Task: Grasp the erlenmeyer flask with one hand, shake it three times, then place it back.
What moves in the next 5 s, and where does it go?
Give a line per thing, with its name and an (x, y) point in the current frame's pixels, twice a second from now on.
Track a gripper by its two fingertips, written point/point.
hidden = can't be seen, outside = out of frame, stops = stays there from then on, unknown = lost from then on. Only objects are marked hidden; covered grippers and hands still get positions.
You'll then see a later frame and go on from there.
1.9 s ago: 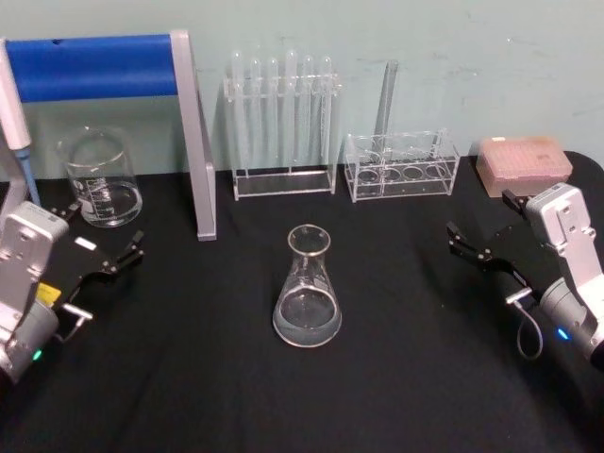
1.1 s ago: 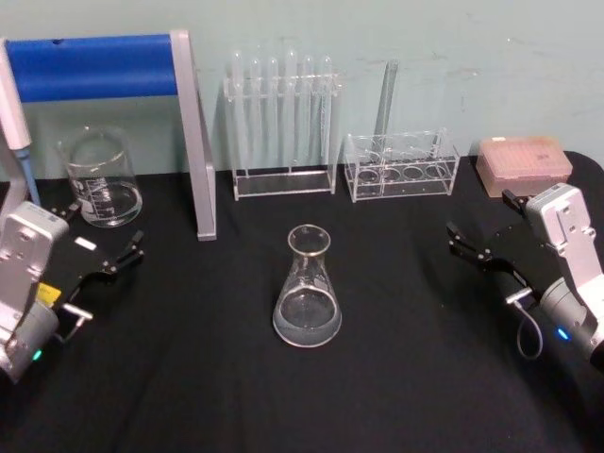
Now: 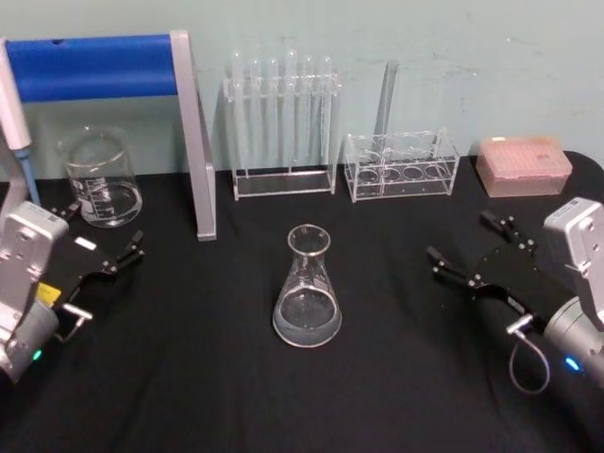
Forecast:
glass erlenmeyer flask: (308, 291) (308, 291) (308, 291) (308, 291) (308, 291) (308, 291) (308, 291) (308, 291) (308, 290) (316, 278) (333, 250)
robot's right gripper: (431, 252)/(482, 218) (395, 264)/(442, 226) (354, 281)/(395, 239) (322, 286)/(362, 243) (298, 281)/(338, 239) (286, 268)/(327, 228) (280, 267)/(321, 227) (281, 266)/(320, 228) (290, 256)/(311, 236) (298, 247)/(317, 229) (319, 204)/(340, 186)

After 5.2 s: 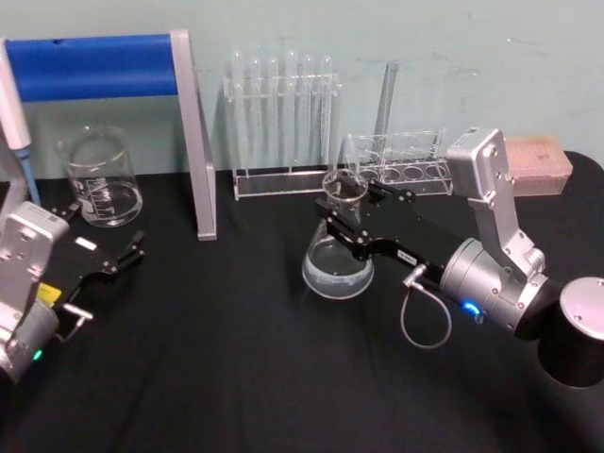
glass erlenmeyer flask: (340, 240) (335, 245) (314, 268) (292, 290) (307, 269) (369, 223) (413, 190) (380, 208) (324, 245) (299, 272) (307, 267)
robot's right gripper: (323, 201)/(344, 183) (318, 208)/(339, 190) (281, 239)/(302, 218) (254, 273)/(274, 248) (289, 230)/(311, 210) (369, 165)/(392, 151) (413, 144)/(438, 132) (365, 168)/(389, 154) (306, 207)/(328, 188) (276, 239)/(297, 217) (287, 228)/(309, 207)

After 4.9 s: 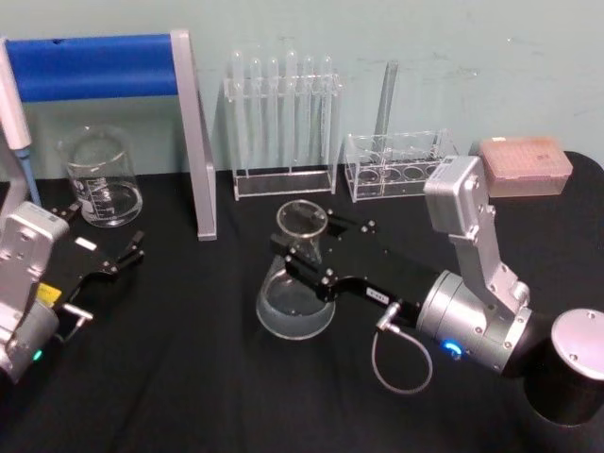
glass erlenmeyer flask: (297, 275) (346, 234) (400, 198) (431, 183) (405, 196) (342, 233) (316, 248) (314, 248) (348, 216) (384, 197) (390, 196)
robot's right gripper: (279, 236)/(300, 214) (327, 195)/(350, 177) (394, 154)/(418, 141) (432, 137)/(457, 127) (396, 151)/(421, 138) (321, 193)/(344, 175) (280, 227)/(302, 206) (279, 227)/(301, 205) (336, 177)/(359, 161) (384, 150)/(408, 137) (398, 146)/(422, 135)

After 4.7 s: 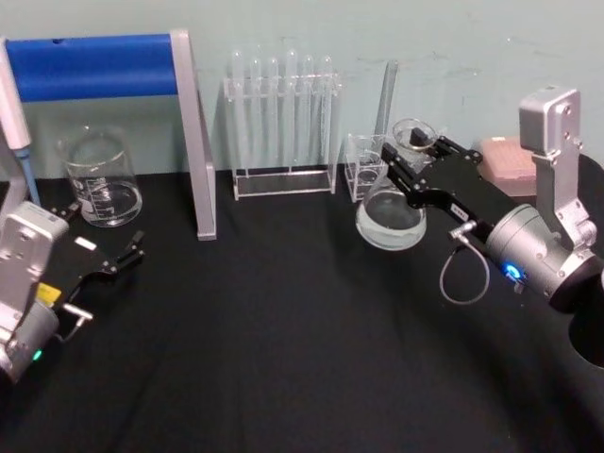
glass erlenmeyer flask: (398, 190) (384, 200) (370, 211) (358, 223) (354, 240) (352, 260) (351, 268) (351, 274) (351, 280) stops
robot's right gripper: (391, 148)/(415, 135) (393, 150)/(417, 138) (360, 170)/(384, 156) (347, 180)/(370, 166) (342, 202)/(364, 186) (338, 223)/(360, 207) (338, 230)/(359, 215) (338, 237)/(359, 222) (336, 244)/(357, 230) (336, 246)/(357, 231) (330, 251)/(362, 227)

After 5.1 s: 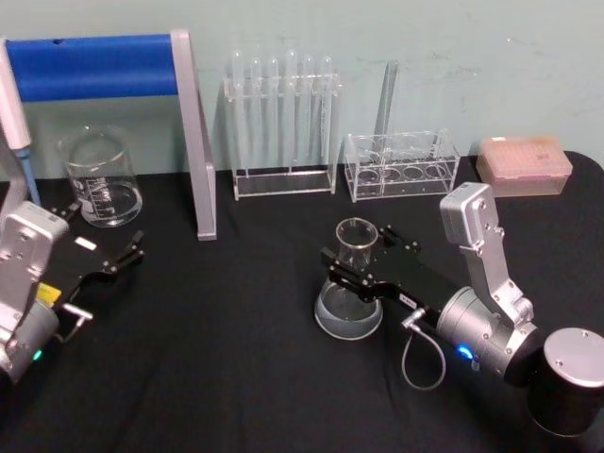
robot's right gripper: (328, 252)/(364, 226) (324, 256)/(370, 223) (335, 261)/(380, 229) (364, 282)/(407, 246) (407, 259)/(454, 227) (449, 209)/(505, 180) (460, 201)/(516, 168) stops

